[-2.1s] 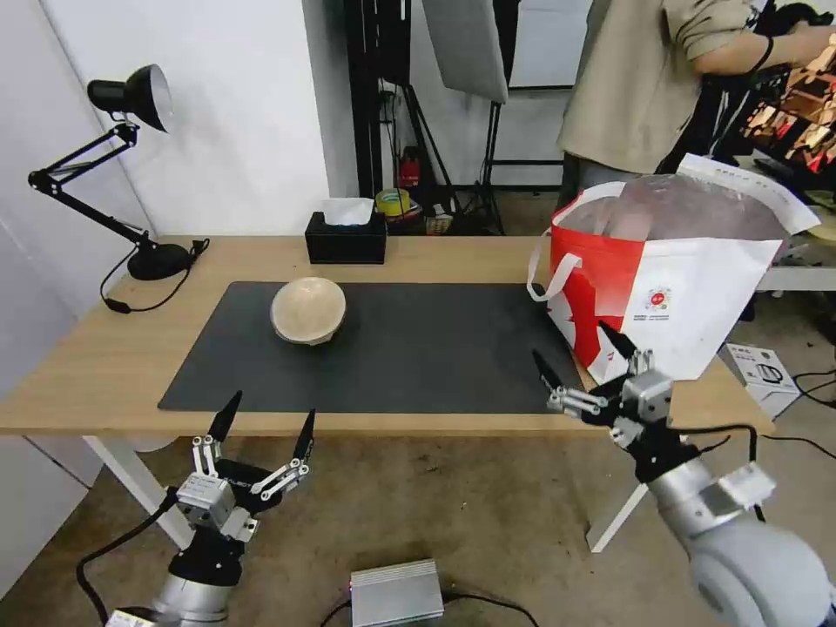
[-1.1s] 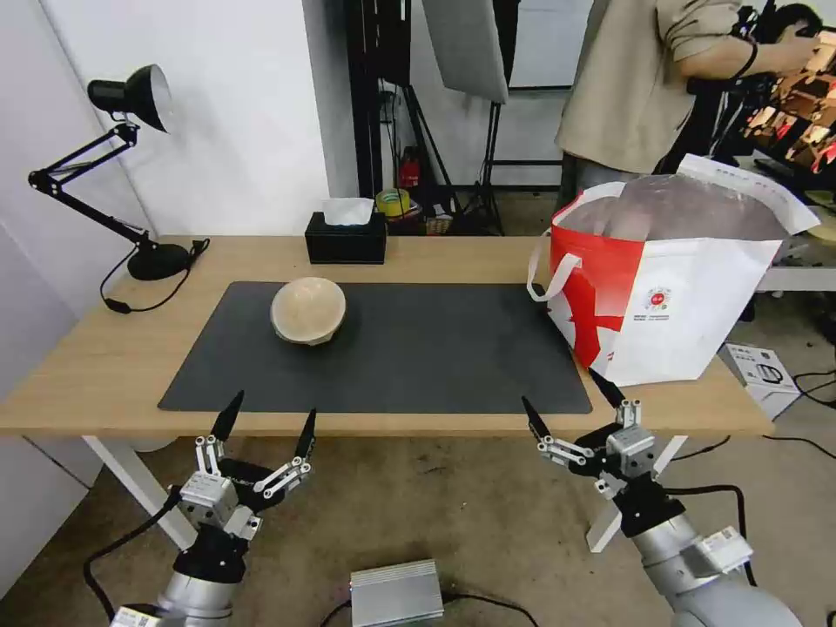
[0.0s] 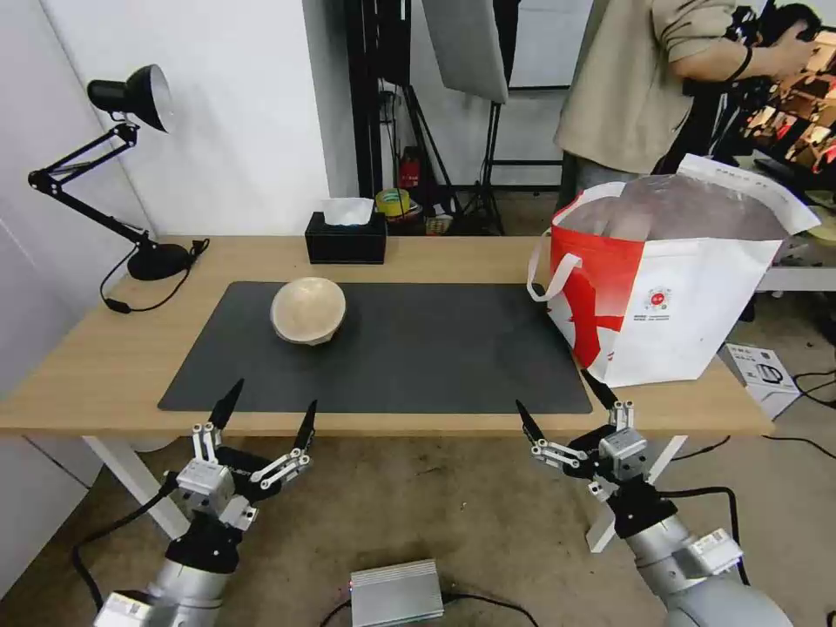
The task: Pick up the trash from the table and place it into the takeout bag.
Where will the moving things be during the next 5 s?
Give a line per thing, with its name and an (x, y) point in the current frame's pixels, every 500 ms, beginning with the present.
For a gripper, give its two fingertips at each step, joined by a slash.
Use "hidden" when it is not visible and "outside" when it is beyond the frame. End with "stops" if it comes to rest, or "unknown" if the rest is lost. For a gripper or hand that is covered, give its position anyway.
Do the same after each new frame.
robot's left gripper: (238, 386)/(314, 406) (262, 362)/(331, 392) (265, 336)/(326, 368) (272, 305)/(327, 340) (293, 291)/(344, 328) (300, 291)/(344, 332) (289, 291)/(332, 332) (278, 302)/(318, 344) (278, 305)/(316, 346) (295, 305)/(330, 348) (305, 302)/(338, 346)

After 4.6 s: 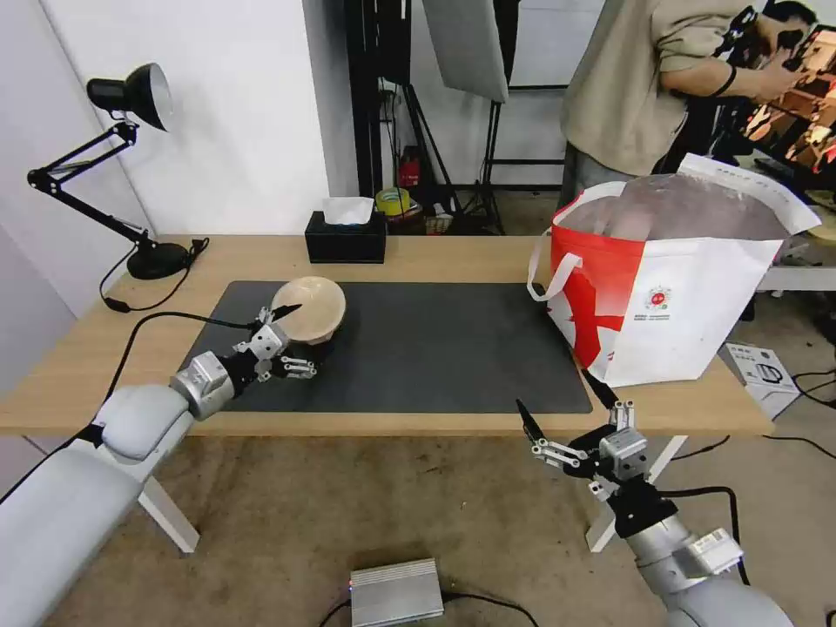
robot's left gripper: (298, 306)/(332, 349) (305, 302)/(337, 345) (297, 296)/(330, 339) (290, 297)/(322, 339) (292, 296)/(323, 338) (290, 296)/(321, 337) (290, 298)/(321, 339) (298, 295)/(330, 337) (289, 299)/(321, 339) (278, 297)/(310, 337) (274, 293)/(306, 333)

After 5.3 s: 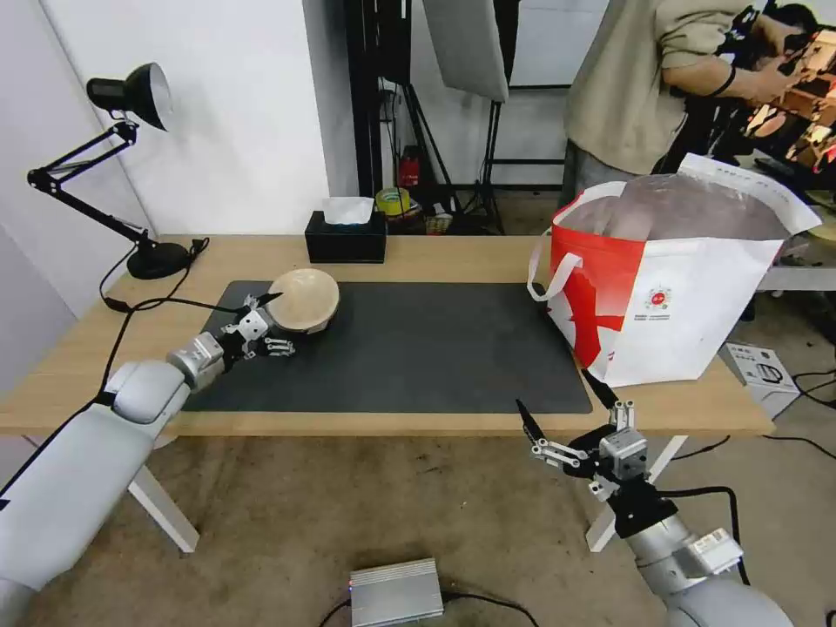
beige paper bowl: (303, 302) (299, 297) (295, 292) (294, 287) (296, 268) (289, 240) (302, 189) (308, 175) (358, 170) (412, 157) (465, 151)
robot's left gripper: (279, 294)/(308, 329) (295, 302)/(306, 316) (300, 313)/(300, 313) (300, 311)/(300, 311) (295, 282)/(295, 282) (279, 255)/(279, 255) (289, 208)/(289, 208) (290, 199)/(290, 199) (352, 196)/(352, 196) (407, 177)/(407, 177) (449, 171)/(449, 171)

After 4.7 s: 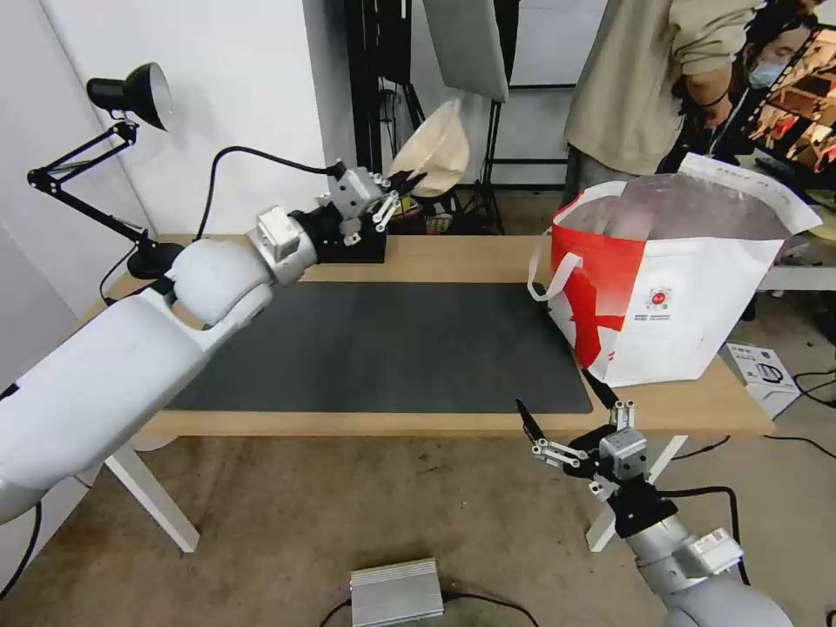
beige paper bowl: (431, 152) (488, 150) (539, 150) (564, 154) (589, 158) (605, 168) (626, 172) (630, 191) (628, 198) (626, 205) (624, 210)
robot's left gripper: (419, 174)/(420, 174) (471, 170)/(471, 170) (516, 167)/(516, 168) (550, 170)/(550, 171) (580, 182)/(580, 183) (600, 196)/(600, 196) (618, 201)/(618, 202) (620, 220)/(620, 220) (608, 234)/(608, 235) (601, 242)/(601, 242) (608, 219)/(604, 243)

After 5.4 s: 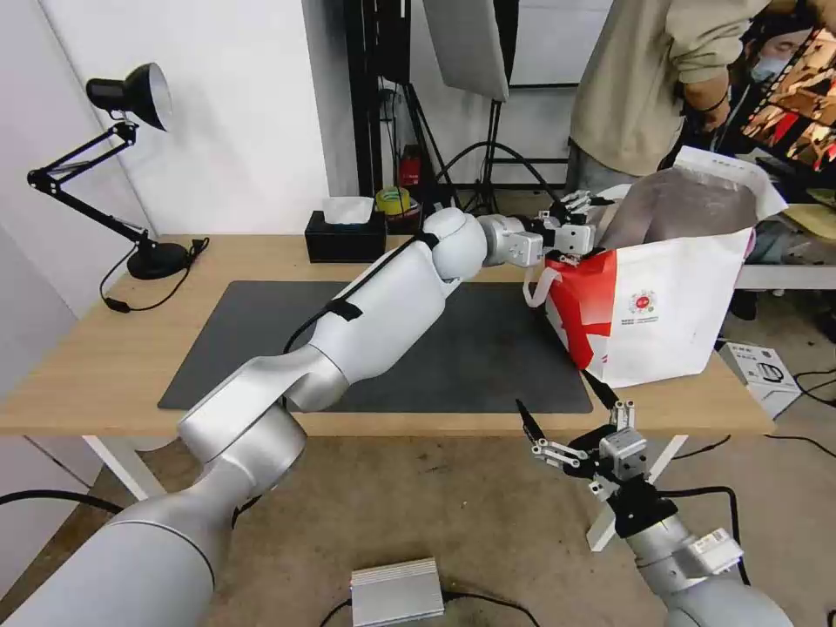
robot's left gripper: (608, 199)/(599, 253) (608, 196)/(598, 257) (634, 144)/(632, 215) (613, 78)/(637, 151) (538, 31)/(593, 82) (435, 56)/(498, 81) (369, 84)/(431, 106) (289, 128)/(354, 149) (236, 210)/(302, 228) (210, 256)/(279, 271) (181, 314)/(255, 325)

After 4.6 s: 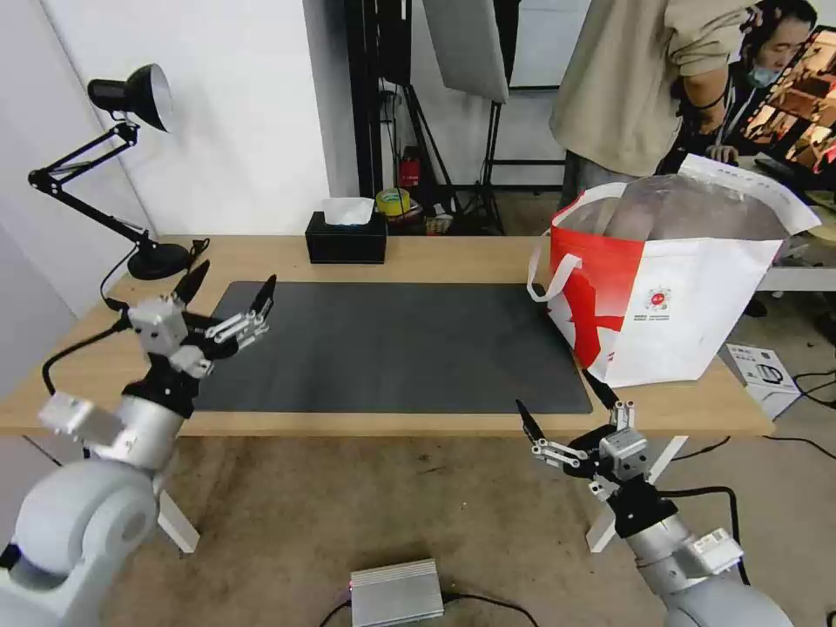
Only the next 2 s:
robot's left gripper: (206, 263)/(275, 278) (184, 328)/(259, 339) (213, 357)/(286, 373) (240, 377)/(308, 399) (239, 387)/(305, 408)

